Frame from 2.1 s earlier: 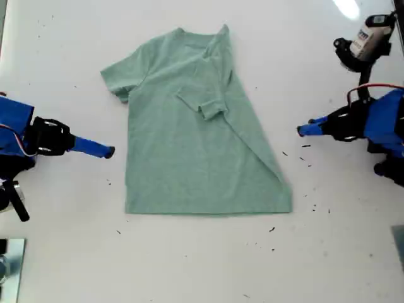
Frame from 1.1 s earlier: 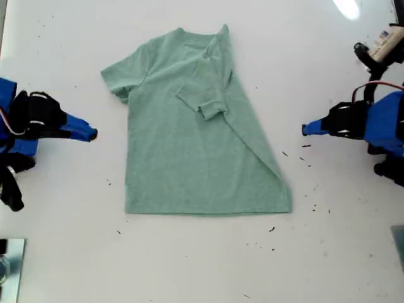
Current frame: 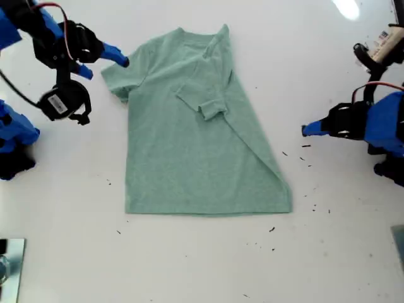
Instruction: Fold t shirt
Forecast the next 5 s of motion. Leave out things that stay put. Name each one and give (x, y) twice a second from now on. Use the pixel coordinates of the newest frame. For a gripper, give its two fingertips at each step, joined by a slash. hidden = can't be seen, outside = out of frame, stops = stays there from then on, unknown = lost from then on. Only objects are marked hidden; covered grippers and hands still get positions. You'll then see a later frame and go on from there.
green t-shirt: (193, 128) (189, 127) (187, 127) (193, 132) (197, 136) (197, 136) (197, 136) (197, 136) (199, 136) (206, 138) (210, 139)
robot's left gripper: (105, 72)/(128, 65) (114, 84)/(121, 83) (126, 47)/(126, 47) (193, 90)/(193, 90) (174, 60)/(192, 58) (115, 120)/(115, 120) (108, 132)/(108, 132) stops
robot's right gripper: (309, 132)/(308, 132) (309, 133)/(307, 132) (309, 133)/(307, 132) (309, 133)/(307, 133) (309, 134)/(307, 134) (309, 134)/(307, 134) (322, 128)/(320, 128) (293, 148)/(273, 160) (282, 178)/(264, 188) (283, 181)/(282, 181) (287, 173)/(286, 173)

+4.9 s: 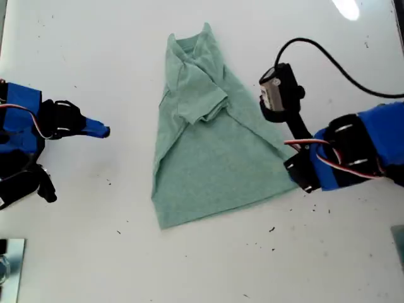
green t-shirt: (213, 140) (203, 134) (201, 134) (201, 134) (201, 134) (201, 134) (201, 134) (184, 138) (194, 131) stops
robot's left gripper: (109, 133)/(109, 133) (109, 132)/(109, 132) (109, 132)/(109, 132) (109, 134)/(109, 134) (108, 155)/(108, 155) (130, 194)/(152, 198) (150, 203)/(160, 205) (126, 184)/(126, 184) (191, 196)/(192, 196) (214, 171)/(236, 178) (111, 147)/(113, 146)
robot's right gripper: (297, 171)/(296, 172) (223, 186)/(222, 187) (246, 169)/(229, 185) (317, 141)/(306, 145) (315, 142)/(313, 143) (314, 141)/(312, 142) (312, 140)/(311, 140) (312, 140)/(310, 140) (312, 140)/(310, 140) (312, 140)/(310, 141) (313, 146)/(311, 147)

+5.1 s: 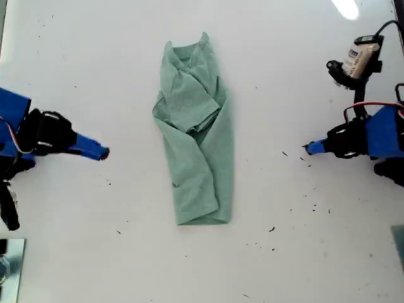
green t-shirt: (195, 130) (195, 130) (195, 130) (195, 130) (194, 139) (193, 158) (192, 143) (190, 117) (189, 110) stops
robot's left gripper: (104, 155)/(105, 155) (125, 178)/(128, 179) (168, 197)/(190, 204) (181, 206)/(197, 212) (190, 212)/(191, 213) (184, 248)/(184, 249) (196, 166)/(197, 167) (167, 67)/(186, 63) (116, 72)/(125, 66) (111, 145)/(115, 143) (102, 170)/(106, 171)
robot's right gripper: (313, 147)/(311, 147) (267, 158)/(260, 161) (236, 184)/(212, 199) (234, 197)/(213, 208) (224, 205)/(223, 205) (226, 232)/(225, 233) (204, 145)/(203, 146) (237, 53)/(224, 53) (322, 67)/(308, 64) (311, 128)/(300, 127) (311, 127)/(301, 127)

